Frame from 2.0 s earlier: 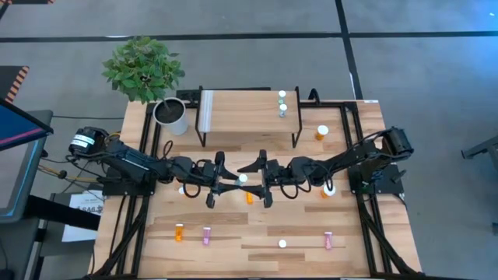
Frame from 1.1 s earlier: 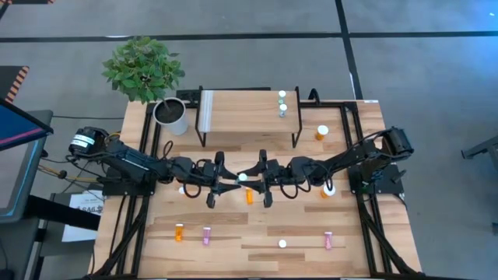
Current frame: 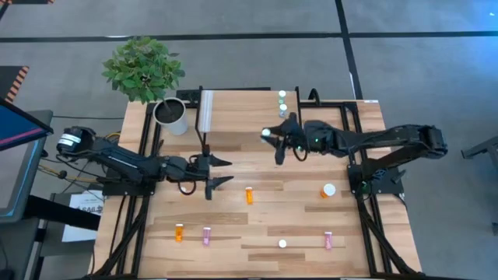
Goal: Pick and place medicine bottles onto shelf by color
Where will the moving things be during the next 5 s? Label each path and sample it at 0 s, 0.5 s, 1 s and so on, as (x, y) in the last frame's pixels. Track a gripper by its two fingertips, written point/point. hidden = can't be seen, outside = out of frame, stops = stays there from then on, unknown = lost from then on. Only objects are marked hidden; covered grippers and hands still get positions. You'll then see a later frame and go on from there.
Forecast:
green medicine bottle: (265, 135) (272, 131) (283, 123) stops
robot's left gripper: (231, 164)/(232, 176) (210, 158)/(211, 169) (210, 158)/(210, 169) (210, 158)/(210, 169) (210, 158)/(210, 169) (210, 158)/(210, 169) (210, 160)/(211, 170) (205, 169)/(206, 180) (199, 171)/(200, 181) stops
robot's right gripper: (260, 136)/(263, 130) (267, 131)/(270, 125) (278, 123)/(282, 118) (275, 120)/(280, 115) (274, 121)/(280, 116) (276, 122)/(283, 115) (287, 130)/(292, 120) (291, 141)/(294, 130) (288, 147)/(290, 136) stops

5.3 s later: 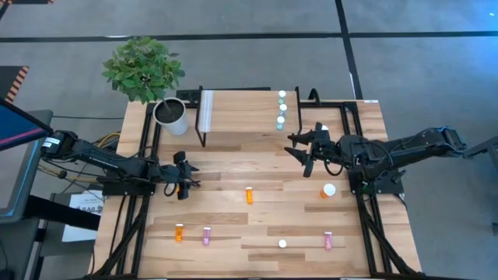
robot's right gripper: (284, 148)/(288, 137) (284, 147)/(288, 136) (285, 150)/(288, 140) (300, 151)/(307, 144) (305, 159)/(312, 154) (313, 170)/(321, 165) (304, 181)/(309, 173) (294, 191)/(296, 181) (291, 198)/(293, 187) (287, 231)/(288, 220) (283, 249)/(283, 236)

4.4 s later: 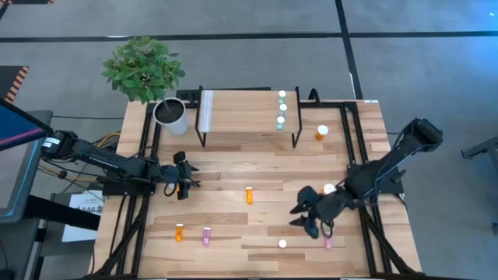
pink medicine bottle: (282, 243) (282, 243) (281, 243) (280, 243) (280, 243) hidden (258, 191) hidden hidden hidden hidden
robot's left gripper: (199, 171)/(200, 181) (199, 171)/(200, 181) (199, 171)/(200, 181) (199, 171)/(200, 181) (199, 171)/(200, 181) (199, 171)/(200, 181) (206, 173)/(208, 182) (215, 174)/(213, 185) (210, 157)/(208, 168) stops
robot's right gripper: (290, 225)/(290, 214) (284, 248)/(284, 234) (282, 251)/(283, 238) (281, 249)/(282, 238) (280, 251)/(281, 240) (275, 247)/(276, 240) (258, 226)/(258, 218) (256, 140)/(259, 132) (253, 102)/(256, 96) (256, 102)/(260, 97) (256, 105)/(260, 100)

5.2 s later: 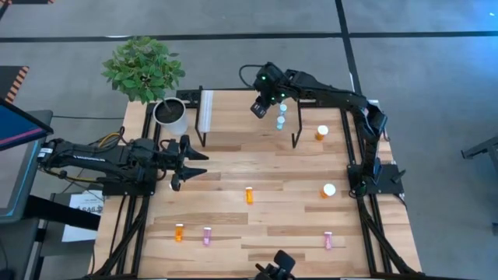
robot's left gripper: (209, 159)/(207, 170) (209, 159)/(207, 170) (209, 159)/(207, 170) (209, 158)/(207, 169) (209, 158)/(207, 168) (209, 154)/(208, 164) (215, 159)/(214, 169) (216, 160)/(215, 170) (216, 160)/(215, 170) (216, 160)/(215, 170) (218, 169)/(214, 179)
robot's right gripper: (255, 105)/(259, 101) (257, 100)/(262, 96) (257, 102)/(263, 96) (262, 99)/(269, 93) (291, 118)/(299, 110) (306, 197)/(313, 187) (324, 234)/(332, 229) (325, 246)/(335, 243) (323, 248)/(331, 246) (316, 239)/(321, 237) (267, 213)/(269, 207)

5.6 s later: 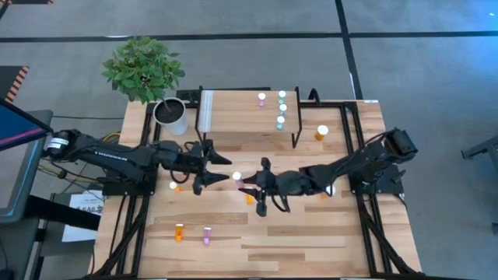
pink medicine bottle: (238, 180) (236, 180) (236, 180) (236, 178) (236, 176) (236, 176) (236, 176) (236, 176) (238, 164) (249, 137) (262, 115)
robot's left gripper: (232, 163)/(230, 176) (237, 163)/(235, 179) (237, 165)/(234, 180) (237, 163)/(235, 179) (237, 160)/(236, 176) (242, 166)/(240, 182) (242, 168)/(240, 179) (241, 171)/(240, 177) (242, 161)/(242, 166) (257, 130)/(259, 136) (263, 106)/(266, 110)
robot's right gripper: (238, 189)/(239, 183) (235, 189)/(236, 182) (235, 188)/(236, 182) (235, 188)/(236, 182) (234, 185)/(235, 179) (234, 186)/(235, 179) (235, 187)/(236, 180) (235, 189)/(236, 180) (250, 188)/(253, 174) (279, 177)/(285, 163) (290, 174)/(295, 161)

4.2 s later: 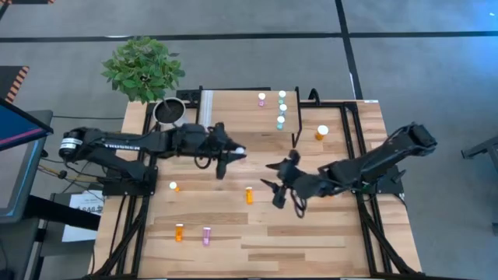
pink medicine bottle: (240, 153) (256, 127) (261, 112) stops
robot's left gripper: (246, 148)/(246, 153) (263, 120)/(265, 125) (263, 105)/(265, 109) (264, 107)/(266, 111) (263, 106)/(267, 112) (258, 106)/(263, 114) (254, 106)/(259, 116) (236, 144)/(238, 155) (207, 182)/(209, 195) (198, 215)/(202, 224) (198, 232)/(204, 239)
robot's right gripper: (260, 180)/(265, 166) (288, 175)/(293, 162) stops

